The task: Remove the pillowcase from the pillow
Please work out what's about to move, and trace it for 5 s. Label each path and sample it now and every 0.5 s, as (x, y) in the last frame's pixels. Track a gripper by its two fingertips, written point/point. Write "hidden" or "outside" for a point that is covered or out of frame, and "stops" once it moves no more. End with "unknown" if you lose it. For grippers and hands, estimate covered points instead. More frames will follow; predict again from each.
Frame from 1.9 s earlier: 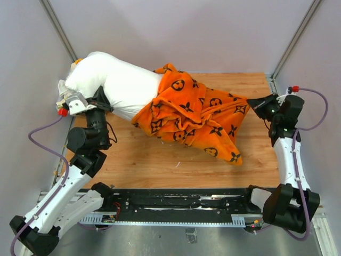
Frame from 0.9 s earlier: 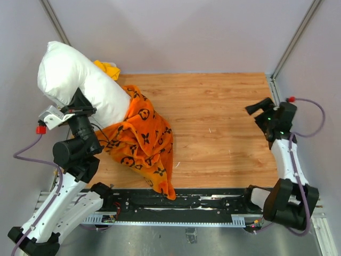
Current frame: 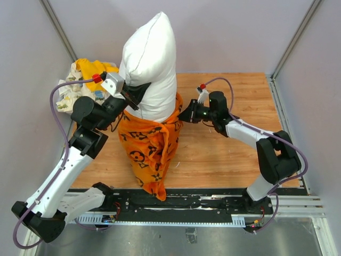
white pillow: (149, 93) (151, 92) (152, 91) (142, 84) (151, 80) (151, 78) (150, 76) (148, 74) (167, 83) (181, 93) (168, 96)
orange patterned pillowcase: (150, 146) (159, 139) (168, 132) (154, 133) (157, 136) (155, 137) (152, 137) (149, 137) (145, 134) (143, 134) (136, 146)
robot's left gripper: (149, 80)/(151, 82) (145, 80)/(147, 81) (137, 75)/(139, 75) (120, 57)/(122, 57) (153, 48)/(155, 48) (151, 46)/(153, 46) (153, 38)/(156, 37) (153, 34)/(155, 34) (167, 38)/(169, 39) (177, 82)/(178, 85) (163, 58)/(165, 60)
robot's right gripper: (177, 117)/(178, 117) (215, 105)/(215, 105) (232, 89)/(233, 89) (224, 93)/(225, 93) (169, 114)/(181, 106) (156, 119)/(165, 111) (151, 125)/(152, 125) (157, 144)/(158, 144) (182, 128)/(195, 117) (212, 95)/(216, 90) (185, 124)/(183, 110)

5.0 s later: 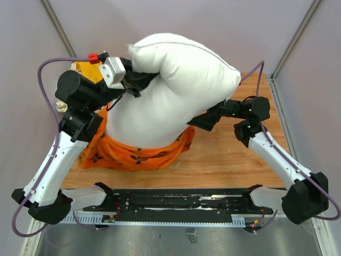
white pillow: (166, 96) (187, 95) (215, 108) (218, 109) (205, 111) (186, 113) (182, 113) (181, 113) (182, 110) (196, 97) (218, 88)
orange patterned pillowcase: (134, 145) (153, 157) (166, 152) (166, 151) (154, 146) (136, 138) (132, 137) (132, 137) (132, 136) (144, 133) (164, 130)
robot's left gripper: (165, 64)/(166, 66) (157, 41)/(177, 49) (159, 69)/(177, 82) (191, 126)/(204, 139) (173, 128)/(173, 129) (151, 135)/(152, 135) (150, 135)/(151, 135) (149, 137)/(150, 137) (150, 137)/(151, 137) (154, 132)/(154, 132) (154, 137)/(155, 137)
robot's right gripper: (186, 122)/(183, 106) (199, 107)/(199, 107) (227, 98)/(228, 98) (227, 100)/(228, 100) (223, 105)/(223, 105) (257, 65)/(258, 65) (207, 83)/(227, 82) (227, 96)/(240, 104) (216, 100)/(220, 107) (243, 79)/(243, 79) (276, 53)/(276, 54)

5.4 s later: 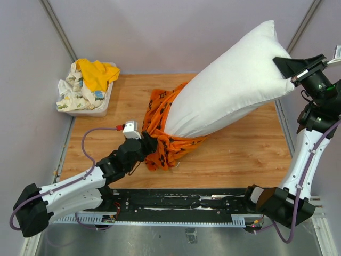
white pillow: (225, 88) (231, 91) (227, 90) (223, 87) (221, 80) (222, 68) (216, 77) (206, 84) (201, 83) (202, 72) (208, 70)
orange patterned pillowcase: (169, 130) (173, 129) (172, 130) (171, 132) (170, 135) (176, 134) (176, 135) (175, 136) (175, 137) (179, 138) (185, 142)
robot's left gripper: (147, 139)/(157, 138) (144, 100)/(164, 102) (157, 92)/(174, 93) (170, 101)/(179, 103) (147, 108)/(156, 107) (147, 103)/(157, 102) (143, 95)/(161, 97) (152, 78)/(170, 80) (164, 93)/(174, 96) (166, 100)/(166, 100) (162, 108)/(163, 108)
robot's right gripper: (276, 58)/(276, 58) (278, 64)/(279, 65) (260, 68)/(260, 68) (255, 69)/(256, 69) (257, 56)/(258, 56) (266, 27)/(267, 27) (241, 60)/(242, 60) (223, 68)/(223, 68) (220, 71)/(221, 71) (223, 35)/(223, 35) (243, 29)/(244, 28)

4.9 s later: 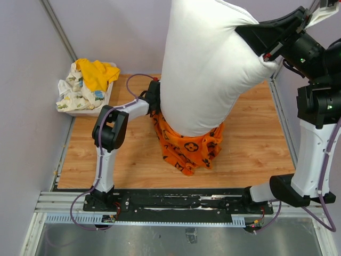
white pillow: (208, 64) (208, 87) (213, 96) (218, 107) (205, 112) (202, 111) (217, 89) (277, 80) (288, 94) (283, 108) (280, 120)
orange patterned pillowcase: (187, 141) (181, 142) (172, 138) (161, 132) (141, 121) (135, 116) (153, 112) (172, 110) stops
robot's left gripper: (163, 108)/(164, 108) (142, 101)/(156, 102) (126, 75)/(146, 76) (171, 116)/(189, 129) (180, 138)/(196, 149) (145, 128)/(164, 130) (155, 133)/(173, 131) (150, 140)/(167, 139) (144, 136)/(162, 135) (144, 130)/(163, 132) (144, 129)/(163, 132)
robot's right gripper: (239, 25)/(240, 25) (238, 63)/(239, 63) (246, 86)/(247, 86) (255, 100)/(256, 101) (253, 115)/(253, 116) (251, 114)/(252, 115) (268, 75)/(269, 76) (299, 35)/(300, 36) (295, 52)/(296, 52) (254, 63)/(254, 64) (239, 83)/(239, 84)

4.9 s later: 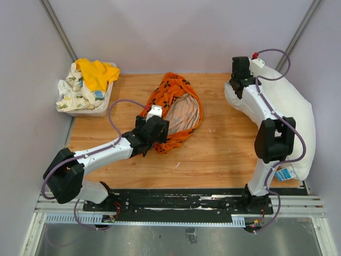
white pillow: (280, 120) (263, 123) (257, 116) (258, 115) (253, 118) (258, 116) (275, 125) stops
orange patterned pillowcase: (172, 113) (171, 113) (171, 114) (171, 114) (171, 114) (171, 114) (171, 114) (171, 114) (172, 112) (172, 109) (181, 116)
robot's left gripper: (144, 129)/(162, 132) (144, 124)/(162, 127) (141, 123)/(160, 125) (140, 121)/(159, 123) (143, 121)/(162, 123) (141, 123)/(160, 124) (130, 123)/(148, 120) (133, 124)/(150, 122) (140, 133)/(154, 131) (146, 109)/(146, 109) (150, 109)/(166, 116)
robot's right gripper: (239, 83)/(240, 84) (210, 91)/(211, 91) (206, 77)/(207, 78) (220, 63)/(237, 69) (222, 51)/(243, 52) (190, 99)/(202, 99) (216, 91)/(229, 97) (188, 94)/(203, 94) (180, 105)/(187, 104) (198, 107)/(198, 107) (210, 135)/(227, 140)

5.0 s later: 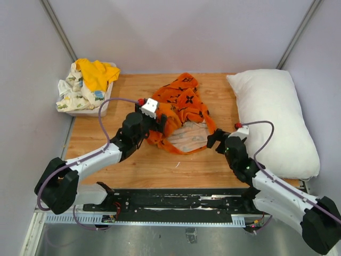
robot's left gripper: (150, 109)/(166, 116) (136, 105)/(154, 105) (145, 123)/(161, 123) (143, 123)/(160, 123) (143, 123)/(159, 123) (139, 123)/(156, 123) (141, 133)/(156, 130) (147, 140)/(159, 134) (152, 139)/(161, 134) (153, 127)/(160, 123) (153, 120)/(153, 120)
robot's right gripper: (210, 135)/(226, 140) (198, 88)/(216, 89) (189, 96)/(197, 95) (185, 92)/(190, 92) (187, 94)/(188, 94) (206, 94)/(206, 95) (216, 93)/(216, 93) stops

